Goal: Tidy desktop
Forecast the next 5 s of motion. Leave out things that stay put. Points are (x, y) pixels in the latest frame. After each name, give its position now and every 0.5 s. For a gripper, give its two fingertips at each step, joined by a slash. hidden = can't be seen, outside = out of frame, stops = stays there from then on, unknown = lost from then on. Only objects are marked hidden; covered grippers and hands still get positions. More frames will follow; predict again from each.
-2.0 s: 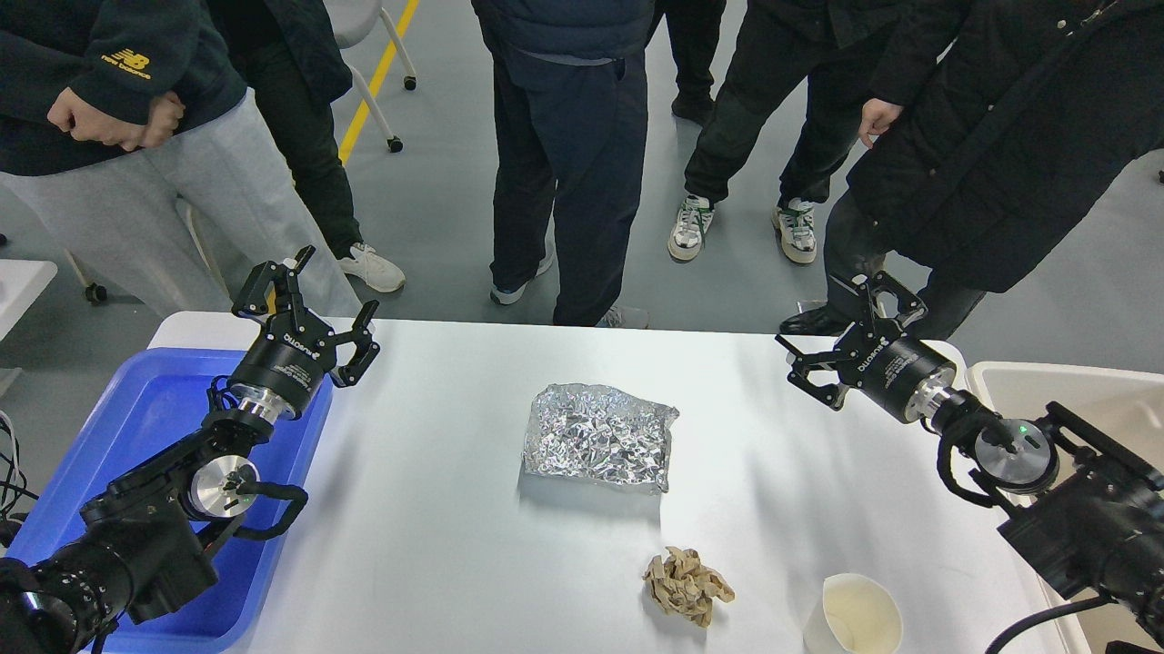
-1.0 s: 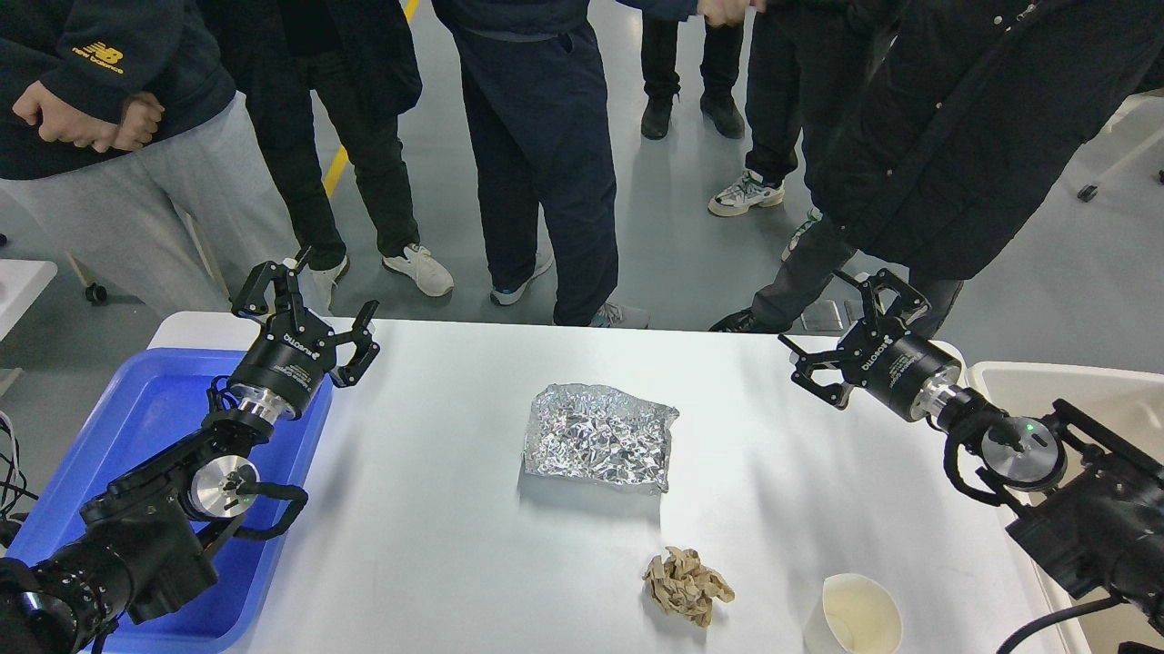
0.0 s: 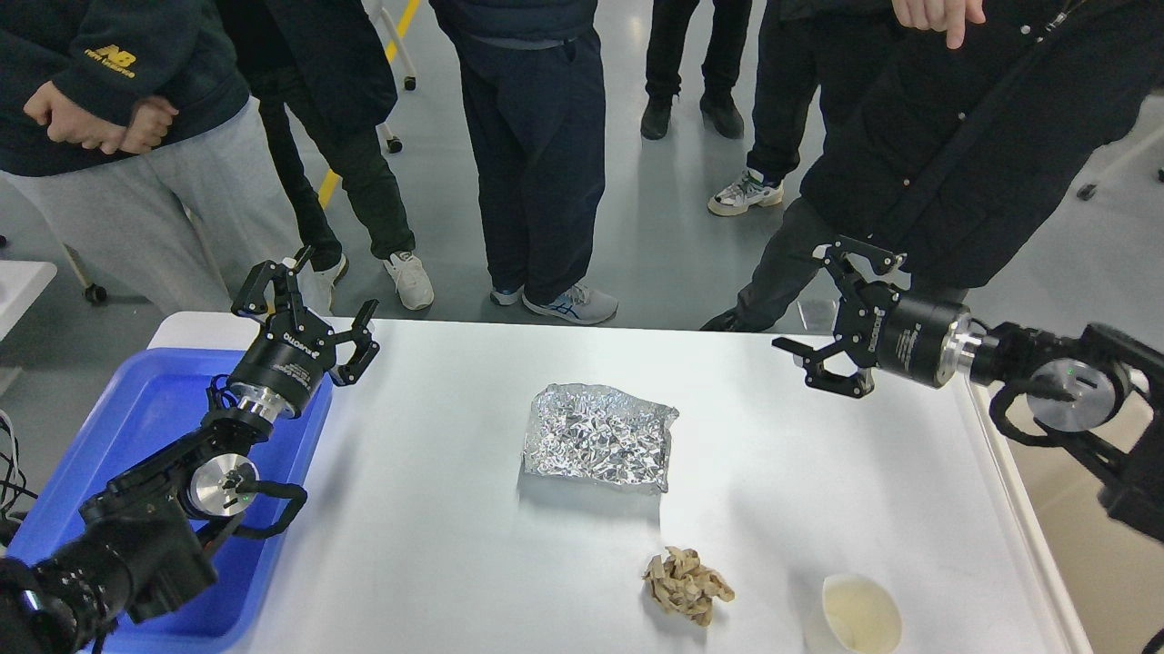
robot's right gripper: (789, 247)/(773, 324) (730, 245)/(749, 319) (732, 282)/(779, 342) (843, 363)/(903, 412) (897, 434)/(963, 482) (906, 502)/(975, 552) (894, 544)/(963, 598) (864, 569)/(931, 622) (837, 576)/(902, 628) (831, 582)/(890, 625) (852, 605)/(863, 613)

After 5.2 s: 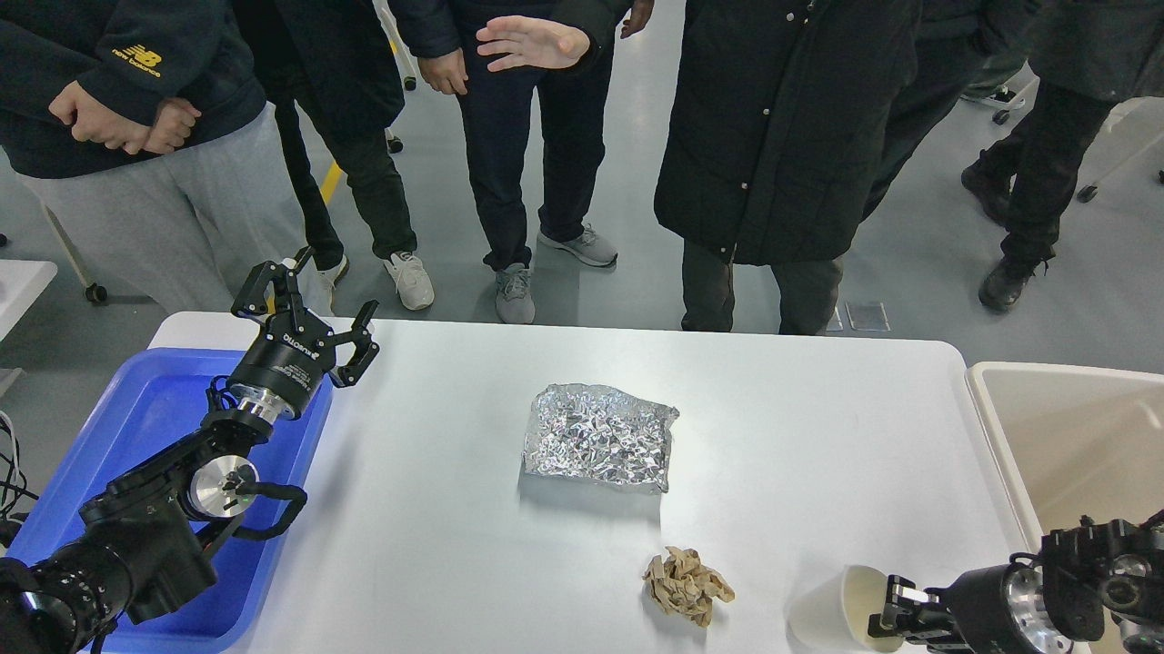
white paper cup: (846, 610) (872, 584) (955, 495) (1077, 398) (1146, 373) (1152, 429) (1158, 484) (1160, 534) hidden hidden hidden
robot's right gripper: (861, 610)/(861, 610) (887, 591)/(887, 591) (960, 496)/(960, 496) (1097, 406)/(1097, 406) outside outside outside outside outside outside/(1147, 527) (1068, 306)/(1025, 368)

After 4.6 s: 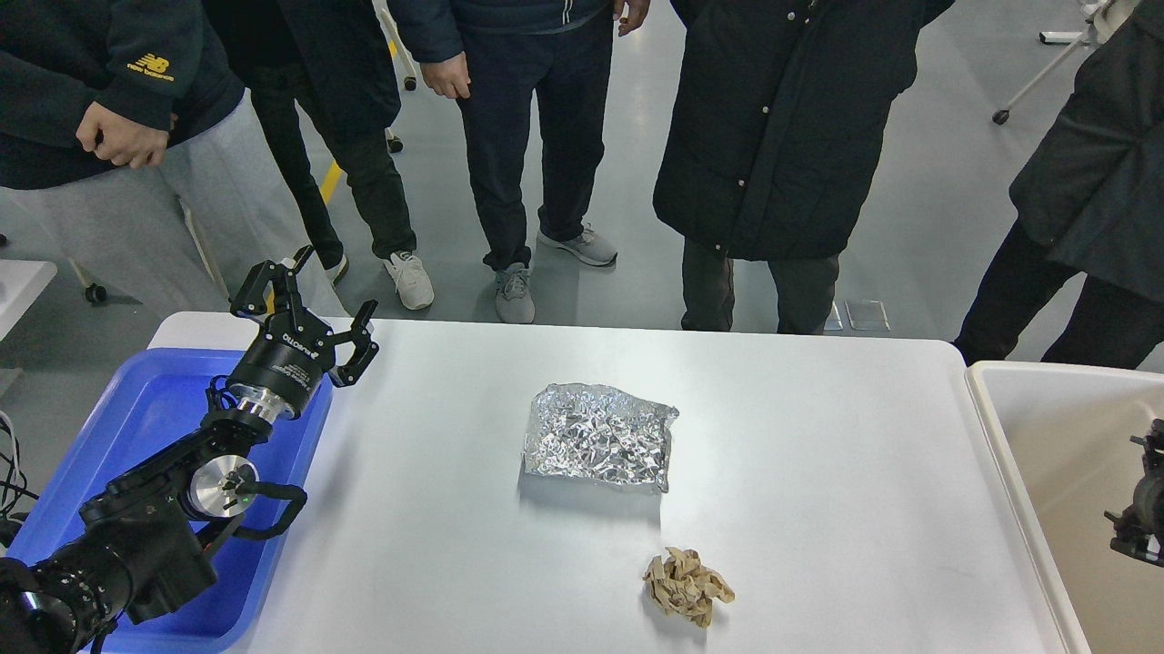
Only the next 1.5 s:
robot's right gripper: (1153, 428)/(1125, 496) (1044, 270)/(996, 333) (912, 142)/(851, 208) (815, 185)/(757, 246)

